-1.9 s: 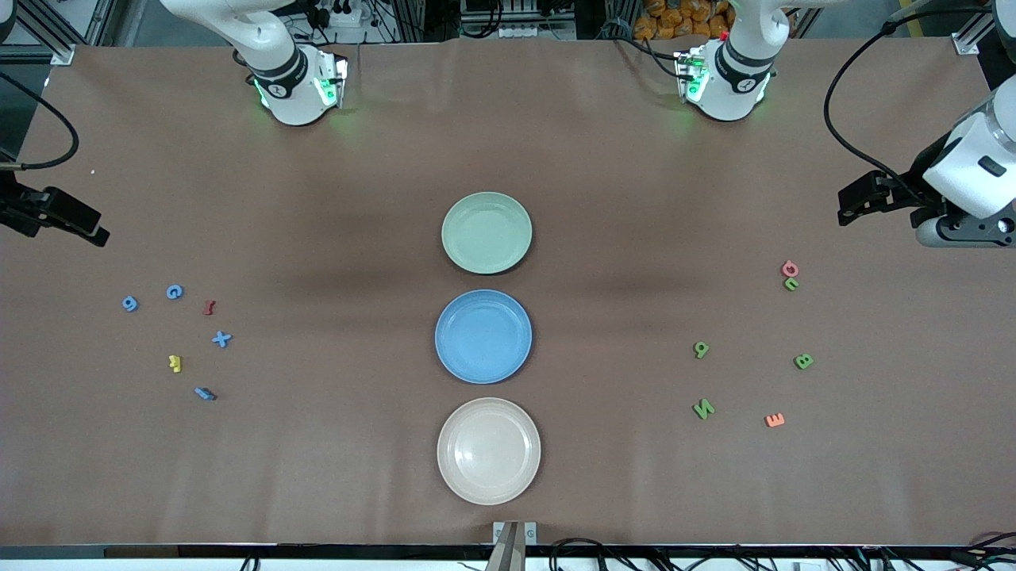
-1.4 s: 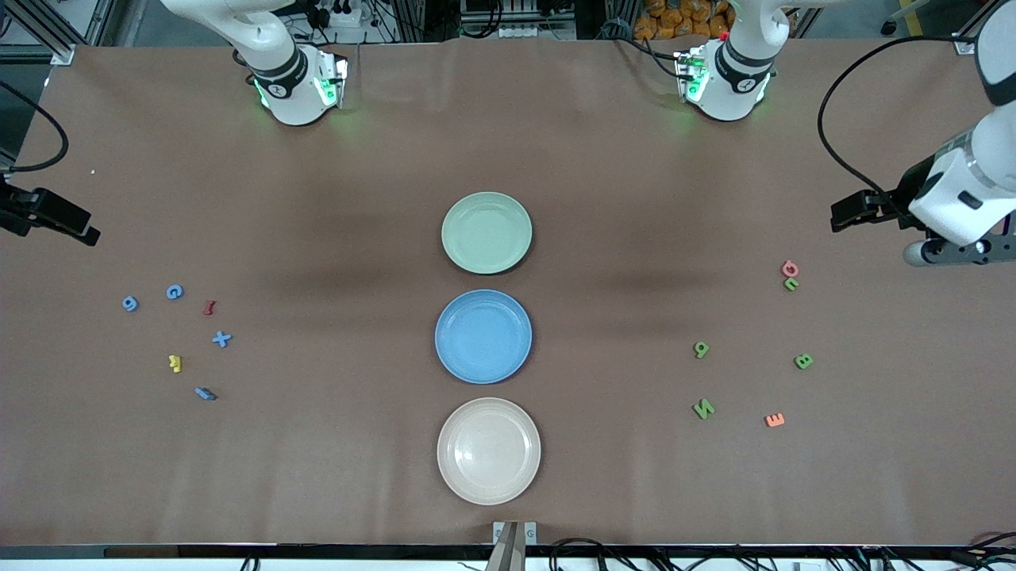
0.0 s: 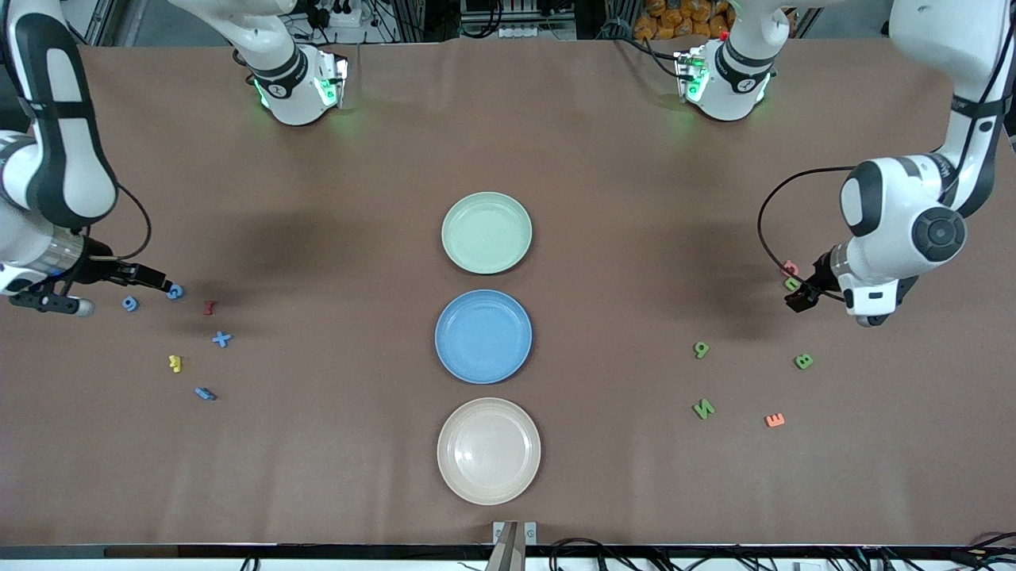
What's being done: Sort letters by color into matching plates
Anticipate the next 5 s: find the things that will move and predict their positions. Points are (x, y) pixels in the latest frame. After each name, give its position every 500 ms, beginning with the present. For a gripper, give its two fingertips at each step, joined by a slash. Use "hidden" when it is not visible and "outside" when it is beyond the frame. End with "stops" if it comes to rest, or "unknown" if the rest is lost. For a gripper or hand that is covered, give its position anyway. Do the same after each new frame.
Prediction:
blue letter g: (175, 292) (175, 292) (175, 292) (175, 292) (175, 292) (175, 292) (178, 295) (198, 301) (236, 309) (257, 314) hidden
robot's left gripper: (790, 301)/(815, 269) (786, 315)/(809, 284) (795, 317)/(815, 286) (789, 308)/(809, 278) (785, 307)/(804, 278) (778, 307)/(797, 277) (774, 307)/(793, 278) (775, 307)/(794, 278) (776, 304)/(791, 280) (781, 296)/(786, 287) (781, 305)/(786, 297)
robot's right gripper: (129, 281)/(168, 287) (142, 285)/(181, 287) (143, 289)/(183, 290) (143, 288)/(182, 289) (148, 286)/(188, 287) (162, 288)/(185, 289) (172, 291)/(187, 292) (174, 294)/(188, 295) (210, 303)/(225, 304) (290, 315)/(306, 316) (379, 334)/(395, 335)

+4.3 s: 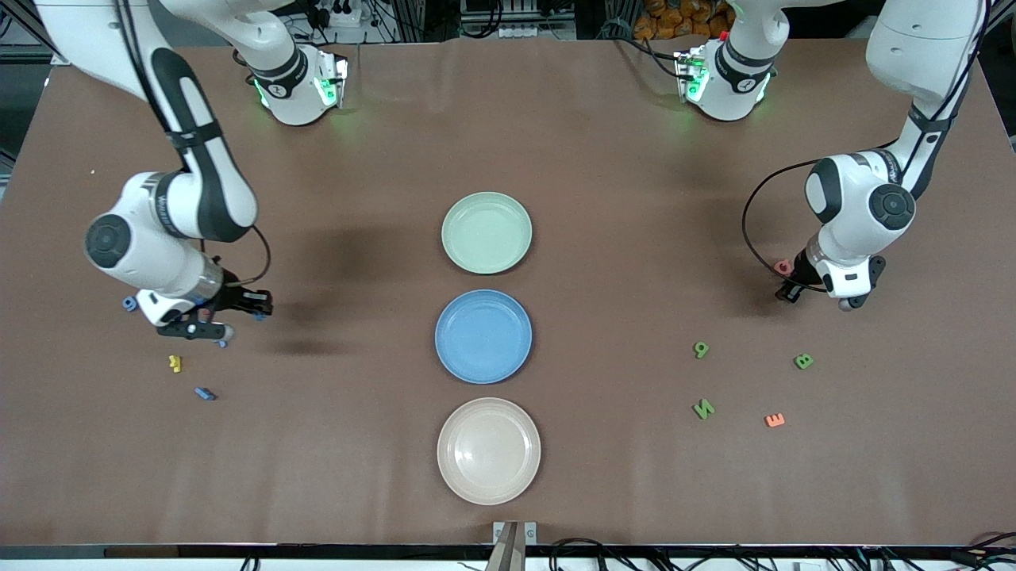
blue letter g: (257, 314) hidden hidden hidden hidden (468, 347) stops
robot's left gripper: (780, 297)/(787, 286) (781, 297)/(786, 288) (770, 319)/(776, 311) (721, 329)/(729, 321) (648, 312)/(656, 304) (571, 276)/(580, 269) (513, 257)/(522, 251) (499, 244)/(510, 238) (496, 254)/(528, 233) (564, 317)/(595, 290) (640, 356)/(668, 324)
robot's right gripper: (254, 309)/(269, 310) (332, 327)/(348, 328) (421, 341)/(438, 341) (460, 347)/(477, 345) (440, 347)/(481, 342) (346, 368)/(388, 371) (254, 359)/(296, 364) (210, 336)/(249, 343) (194, 327)/(232, 333) stops

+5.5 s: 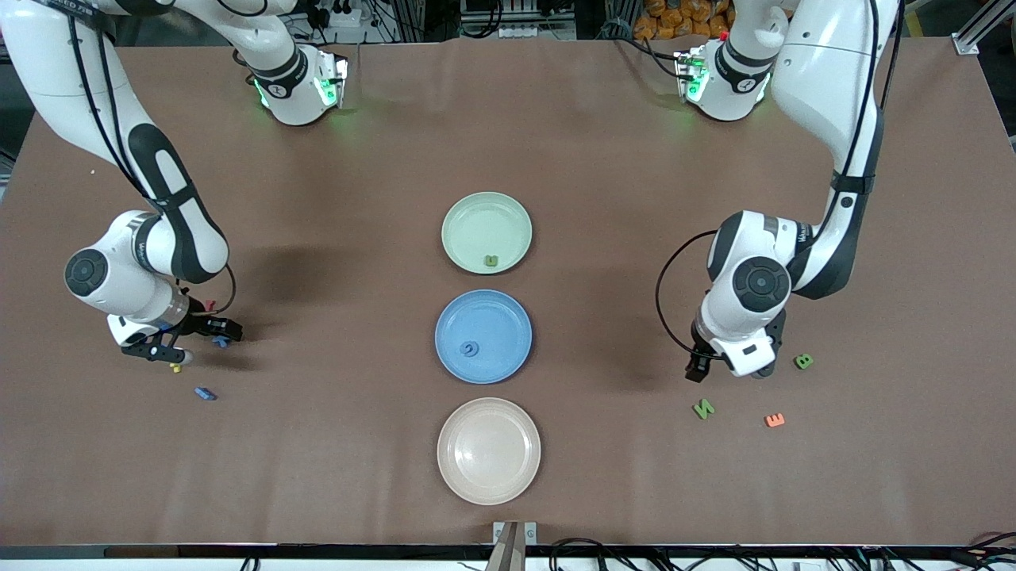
blue letter X: (222, 338) (223, 340) (254, 347) (313, 354) (396, 350) (463, 343) (482, 341) stops
robot's left gripper: (692, 370)/(702, 328) (704, 372)/(712, 330) (696, 365)/(729, 338) (691, 351)/(735, 346) (677, 345)/(722, 353) (668, 337)/(707, 359) (687, 341)/(722, 369) (683, 343)/(717, 371) (685, 336)/(717, 366) stops
robot's right gripper: (206, 331)/(237, 336) (216, 336)/(230, 338) (229, 347)/(244, 349) (293, 355)/(308, 358) (393, 344)/(407, 346) (456, 336)/(471, 338) (458, 335)/(492, 341) (382, 361)/(423, 365) (288, 390)/(331, 381) (213, 400)/(252, 374) (186, 397)/(219, 363)

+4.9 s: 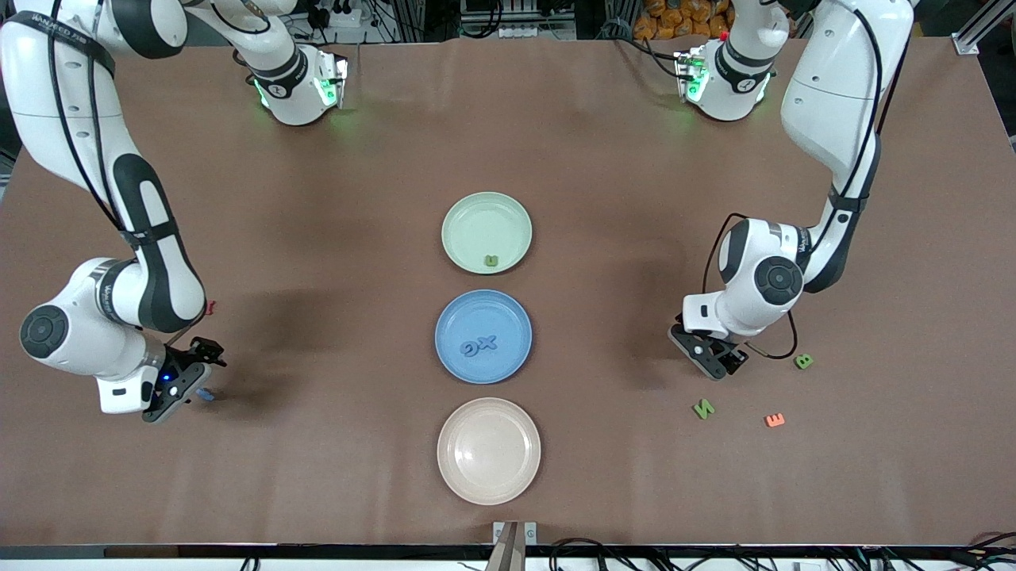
robot's right gripper: (188, 398)/(221, 364) (190, 396)/(220, 361) (200, 397)/(227, 366) (214, 386)/(220, 379) (217, 386)/(220, 383) (258, 378)/(263, 376) (323, 369)/(327, 369) (401, 342)/(405, 343) (454, 318)/(458, 319) (475, 312)/(490, 317) (447, 321)/(487, 330)

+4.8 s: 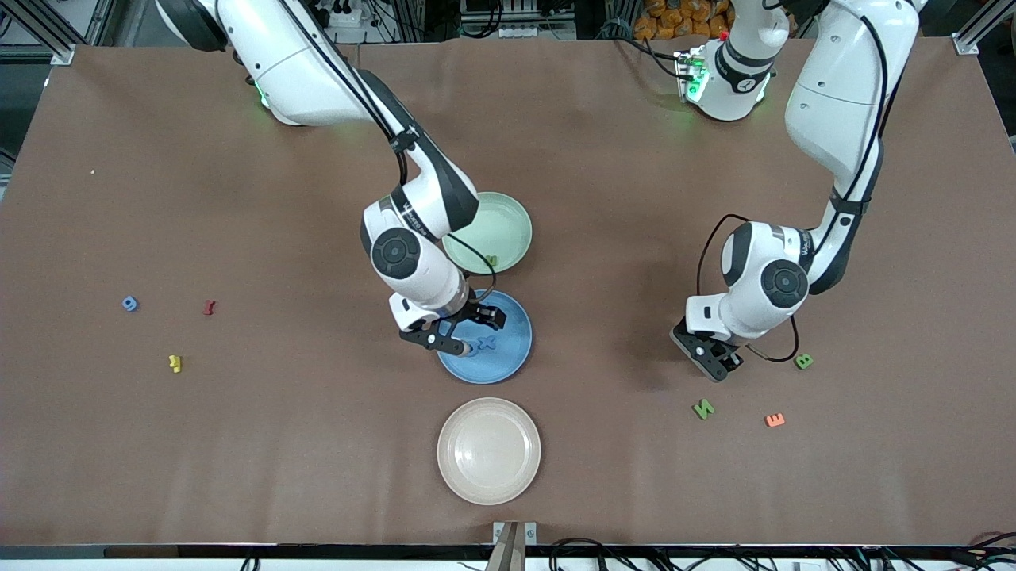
robot's left gripper: (690, 348)/(701, 359) (687, 348)/(697, 360) (663, 342)/(675, 353) (606, 317)/(619, 326) (556, 288)/(570, 295) (515, 253)/(529, 259) (493, 227)/(496, 228) (492, 224)/(501, 226) (518, 245)/(557, 252) (593, 292)/(640, 292) (689, 342)/(737, 336)
robot's right gripper: (462, 315)/(496, 324) (401, 341)/(442, 350) (317, 359)/(361, 365) (235, 358)/(279, 354) (171, 341)/(213, 323) (130, 324)/(166, 296) (93, 317)/(127, 285) (96, 317)/(129, 286) (108, 321)/(140, 291) stops

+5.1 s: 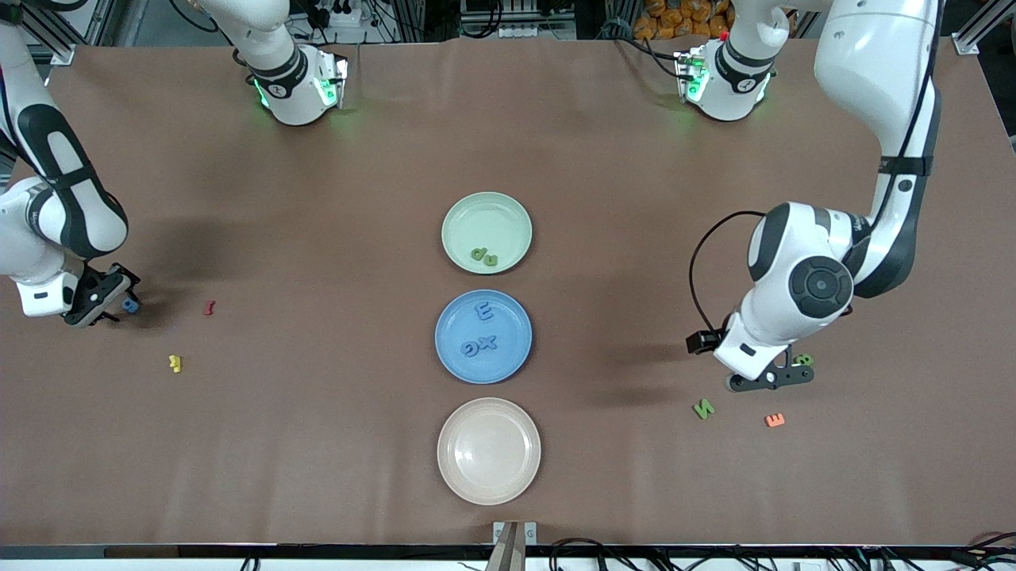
green letter N: (703, 408) (703, 408) (703, 408) (703, 408) (703, 408) (703, 408) (704, 408) (706, 408) (709, 403) (694, 385) hidden
robot's left gripper: (698, 351)/(745, 344) (707, 375)/(748, 359) (709, 405)/(743, 382) (705, 415)/(737, 390) (694, 419)/(725, 394) (694, 420)/(725, 396) (697, 420)/(721, 400) (703, 418)/(714, 409) (705, 412)/(716, 403) (688, 383)/(701, 375) (622, 334)/(635, 326)

